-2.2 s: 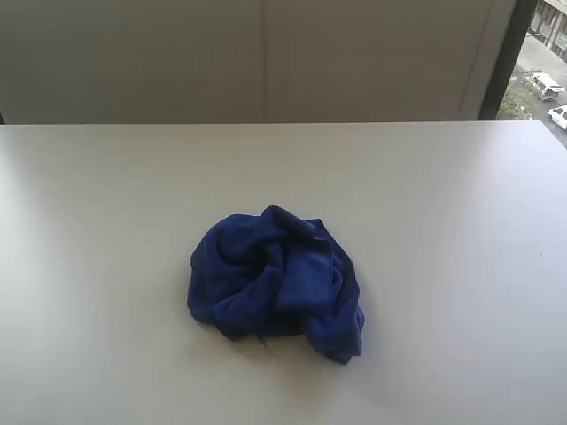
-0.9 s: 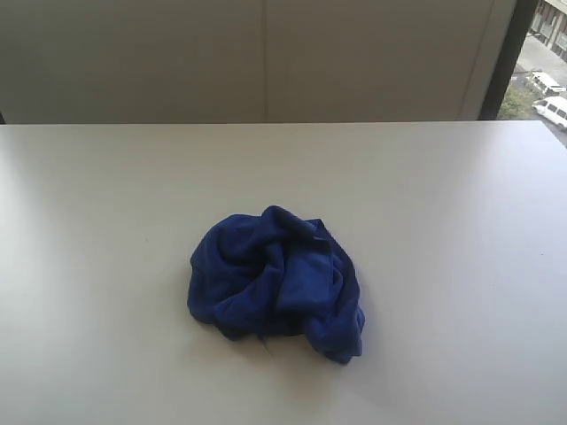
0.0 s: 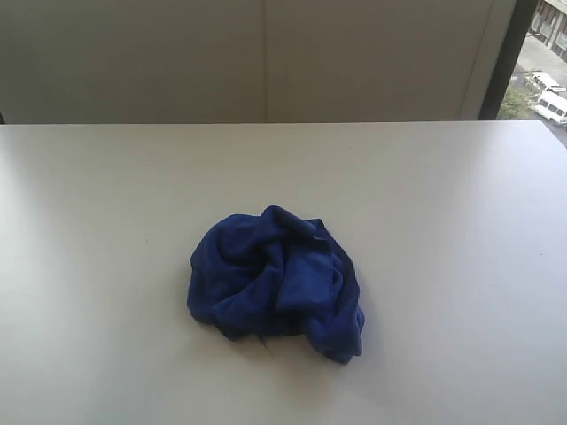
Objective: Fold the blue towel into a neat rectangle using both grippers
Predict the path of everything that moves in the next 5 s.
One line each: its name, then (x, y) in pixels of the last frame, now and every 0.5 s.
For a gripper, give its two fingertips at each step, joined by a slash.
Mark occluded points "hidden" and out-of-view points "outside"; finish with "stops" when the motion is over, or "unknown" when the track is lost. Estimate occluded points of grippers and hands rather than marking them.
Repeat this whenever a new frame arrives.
robot's left gripper: outside (93, 244)/(96, 245) (321, 236)/(334, 267) (328, 234)/(337, 256) (230, 230)/(232, 236) (210, 192)/(218, 213) (194, 176)/(220, 232) (202, 182)/(240, 235) (186, 109)/(190, 111) (126, 200)/(129, 203) (176, 204)/(178, 207)

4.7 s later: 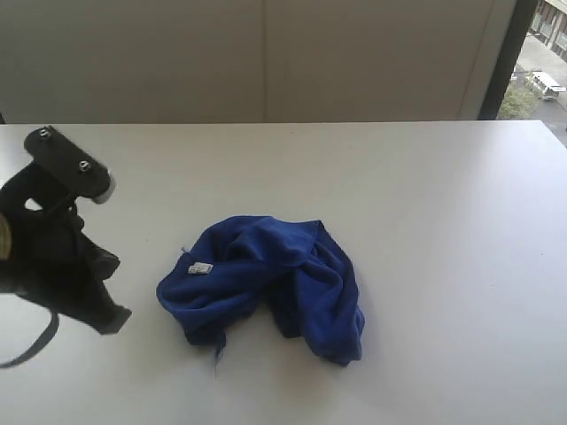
blue towel: (268, 283) (268, 283) (268, 284) (264, 288) (259, 294) (248, 289) (197, 258) (146, 226) (152, 217) (136, 228) (124, 241)
robot's left gripper: (137, 200)/(140, 202) (214, 200)/(215, 203) (223, 187)/(236, 224) (216, 223)/(228, 263) (203, 239)/(207, 254) (197, 249)/(197, 253) (87, 77)/(90, 82) outside outside outside outside
robot's right gripper: outside outside outside outside outside outside outside outside (515, 303)/(516, 303) (343, 358)/(365, 336) (280, 352)/(294, 318)

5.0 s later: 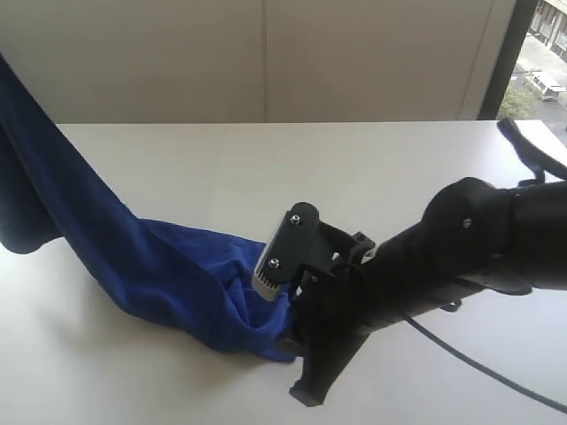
blue towel: (124, 241) (123, 242) (122, 243) (134, 243) (222, 204) (251, 216) (261, 242) (271, 268) (281, 331) (266, 314) (258, 303)
robot's left gripper: outside outside outside outside outside outside outside outside outside (47, 124)/(51, 128) (90, 146)/(97, 153)
robot's right gripper: (280, 352)/(294, 318) (274, 356)/(282, 322) (282, 370)/(287, 341) (320, 319)/(320, 318) (486, 143)/(487, 142) outside outside outside outside (500, 129)/(502, 128) (465, 151)/(469, 149)

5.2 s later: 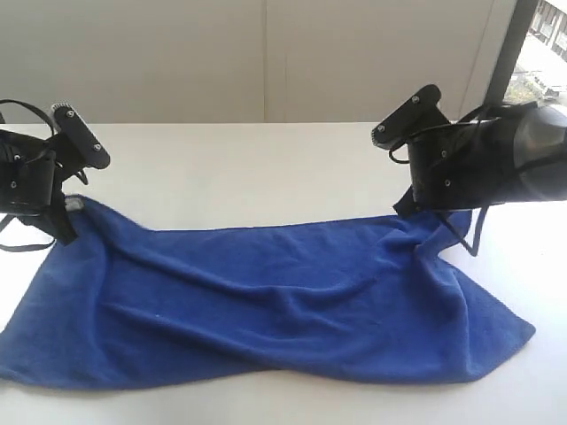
blue towel: (257, 301) (257, 302) (257, 302) (257, 302) (258, 305) (270, 314) (285, 323) stops
robot's left gripper: (64, 148)/(94, 174) (8, 132)/(60, 156) (76, 265)/(80, 266) (77, 310)/(80, 311) (57, 328)/(61, 329) (33, 349)/(37, 350) (27, 295)/(31, 296) (80, 276)/(84, 277) (86, 279)/(90, 280) stops
robot's right gripper: (460, 179)/(483, 164) (476, 172)/(527, 142) (529, 278)/(530, 278) (506, 320)/(506, 320) (505, 349)/(505, 349) outside (556, 308)/(557, 308) (483, 204)/(483, 204) (480, 232)/(480, 232) (475, 228)/(475, 228) (486, 225)/(486, 225)

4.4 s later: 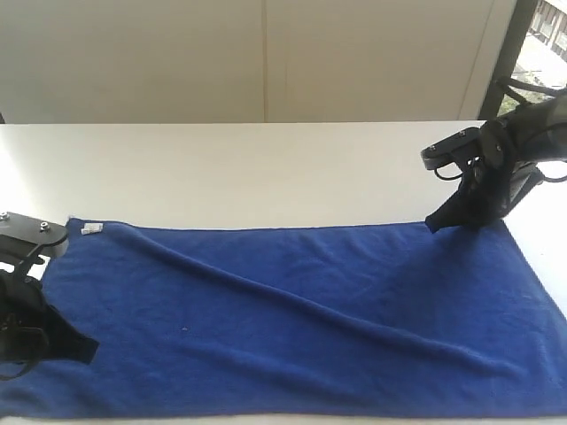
robot's left gripper: (87, 278)/(90, 278) (86, 279)/(90, 280) (86, 246)/(90, 247) outside outside outside outside outside outside outside outside
robot's right gripper: (474, 229)/(474, 229) (486, 225)/(486, 225) (493, 184)/(493, 184) (556, 171)/(556, 171) outside (533, 271)/(534, 271) (522, 267)/(549, 265) (523, 293)/(556, 288) (526, 282)/(560, 278) (526, 293)/(558, 289) (529, 294)/(551, 292)

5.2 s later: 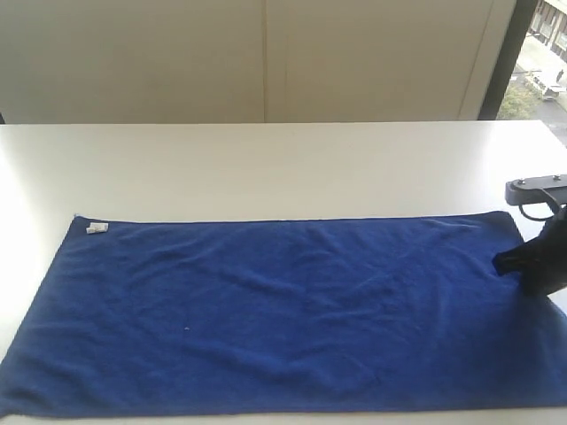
blue towel: (285, 318) (302, 317) (320, 316) (290, 317) (248, 317) (227, 317) (216, 317) stops
robot's left gripper: outside outside outside outside outside outside outside outside (10, 132)/(14, 134) (109, 158)/(109, 161) (111, 167)/(115, 179)
robot's right gripper: (530, 296)/(546, 294) outside outside (432, 252)/(433, 251) (290, 223)/(291, 222) (178, 238)/(179, 237) (118, 260)/(153, 245) (215, 221)/(251, 189) (248, 264)/(279, 230) (233, 269)/(261, 233) (146, 274)/(173, 231)

